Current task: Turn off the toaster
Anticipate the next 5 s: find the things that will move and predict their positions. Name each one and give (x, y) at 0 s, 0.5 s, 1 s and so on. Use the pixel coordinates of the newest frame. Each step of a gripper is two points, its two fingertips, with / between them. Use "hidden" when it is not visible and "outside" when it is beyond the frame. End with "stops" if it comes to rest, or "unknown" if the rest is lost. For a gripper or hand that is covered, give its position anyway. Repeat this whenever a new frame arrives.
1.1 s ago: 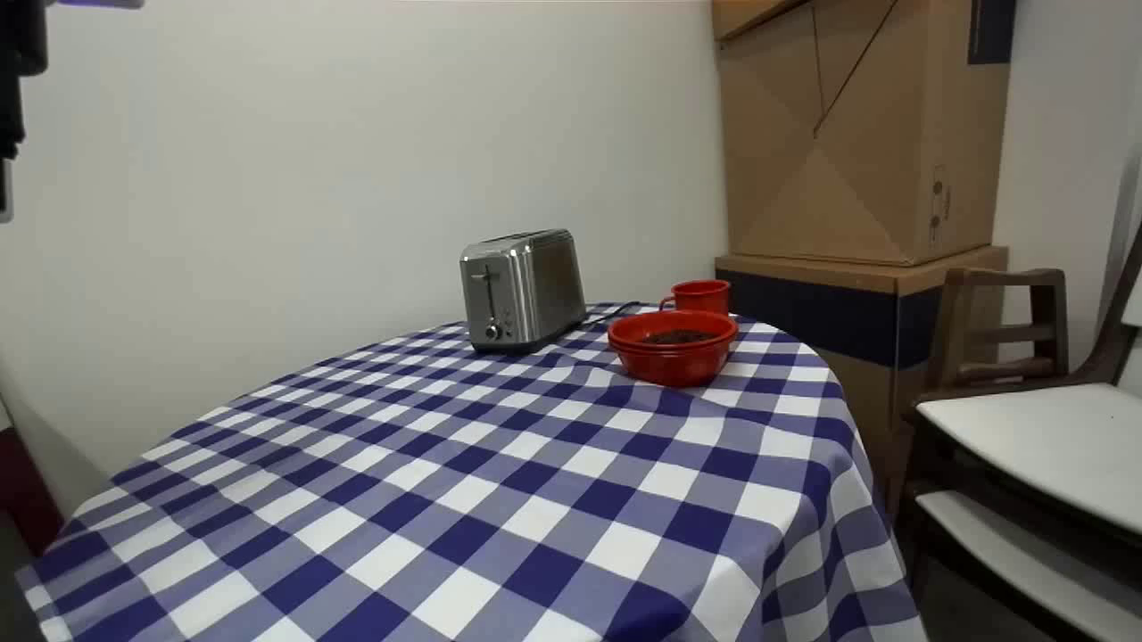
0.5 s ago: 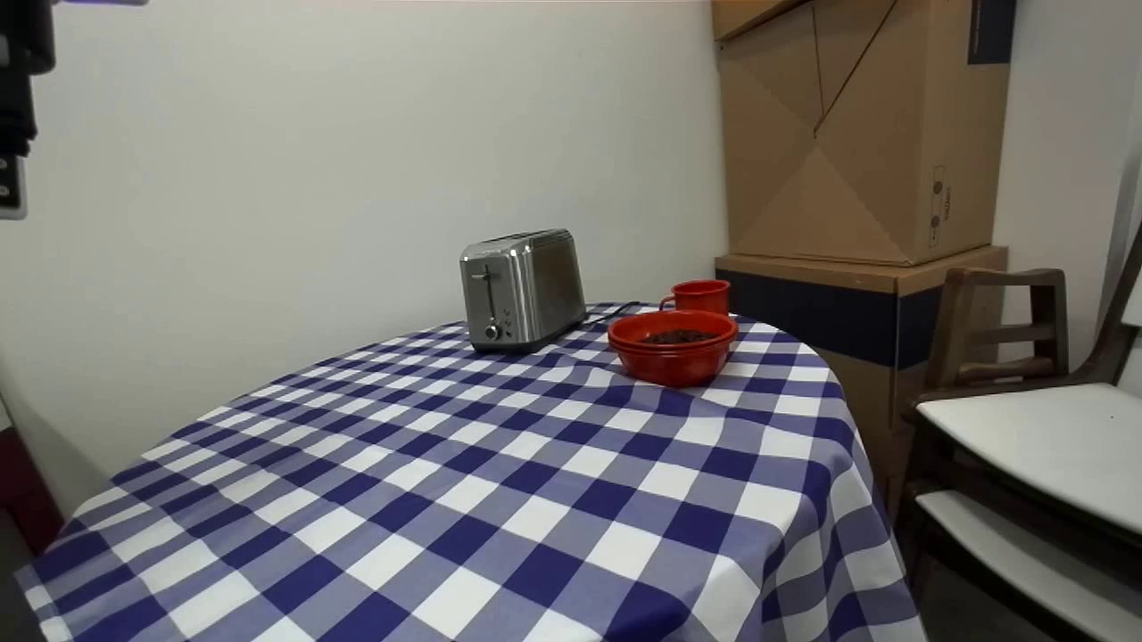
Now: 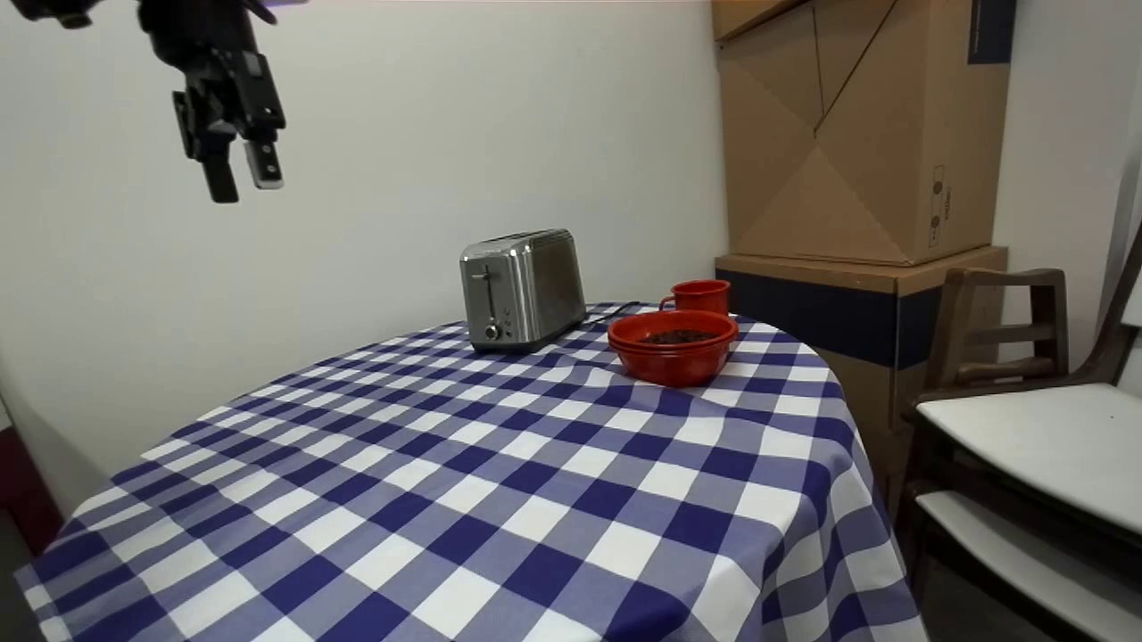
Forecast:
toaster lever: (482, 276) (482, 276) (482, 276) (483, 277) (484, 279) (486, 282) (487, 295) (488, 307) stops
gripper: (269, 188)/(230, 203) (398, 194)/(356, 208) (438, 209)/(407, 221) (471, 232)/(460, 236) (483, 256)/(483, 256) (486, 283)/(485, 283) (496, 313)/(496, 313) (492, 325)/(491, 325) (419, 336)/(395, 332) (364, 281)/(325, 277) (328, 211)/(286, 236)

